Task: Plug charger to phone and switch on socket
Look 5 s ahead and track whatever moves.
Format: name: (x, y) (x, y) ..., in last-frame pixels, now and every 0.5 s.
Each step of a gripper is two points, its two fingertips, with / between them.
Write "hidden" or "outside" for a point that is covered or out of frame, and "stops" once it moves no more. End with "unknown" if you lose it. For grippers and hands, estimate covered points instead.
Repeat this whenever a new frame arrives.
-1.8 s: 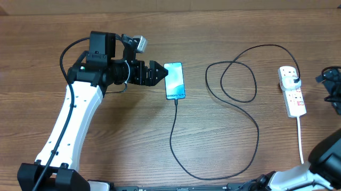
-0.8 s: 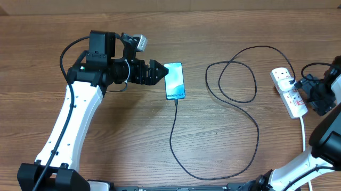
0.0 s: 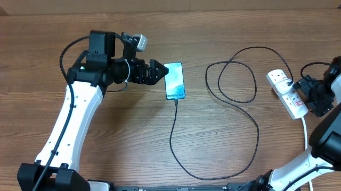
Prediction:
white power strip: (287, 94) (287, 94) (286, 94) (285, 95) (279, 96) (275, 97) stops
white charger plug: (284, 86) (283, 87) (283, 88) (281, 88) (276, 90) (272, 91) stops
robot's left gripper: (148, 67)/(167, 70) (148, 67)/(167, 70) (148, 67)/(167, 70) (148, 67)/(167, 70) (147, 66)/(167, 70) (147, 66)/(167, 70) (145, 67)/(165, 70) (139, 66)/(161, 69) stops
robot's right gripper: (295, 92)/(312, 111) (294, 92)/(311, 112) (293, 92)/(310, 111) (291, 93)/(307, 112) (286, 94)/(302, 114) (276, 97)/(294, 116) (285, 89)/(305, 108) (293, 85)/(315, 104) (266, 93)/(289, 108) (280, 94)/(291, 103) (282, 98)/(282, 98)

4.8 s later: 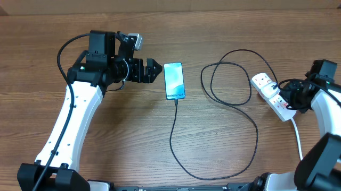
robot's left gripper: (138, 65)/(161, 68) (138, 65)/(161, 68) (138, 65)/(161, 68) (138, 65)/(161, 68) (138, 65)/(161, 68) (138, 67)/(160, 70) (138, 69)/(160, 72) (150, 88)/(169, 96) (139, 118)/(163, 133) (136, 120)/(161, 133) (135, 123)/(160, 135)
robot's right gripper: (285, 97)/(285, 97) (282, 94)/(282, 94) (281, 93)/(281, 93) (280, 93)/(280, 93) (278, 95)/(278, 95) (298, 83)/(298, 83) (280, 84)/(280, 84) (257, 94)/(257, 94) (240, 116)/(263, 122) (238, 117)/(263, 125) (238, 117)/(263, 125)

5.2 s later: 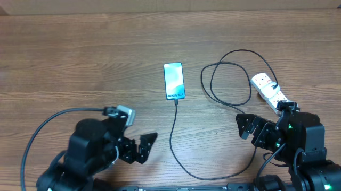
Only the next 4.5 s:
robot's left gripper: (129, 123)/(156, 134) (95, 122)/(124, 124) (95, 115)/(123, 117) stops
robot's right gripper: (238, 117)/(263, 125) (238, 117)/(263, 126) (238, 117)/(263, 125) (238, 117)/(263, 125) (238, 117)/(263, 126) (256, 94)/(284, 100) (253, 104)/(283, 103) (247, 106)/(274, 104) (246, 107)/(271, 106) (246, 107)/(271, 106)

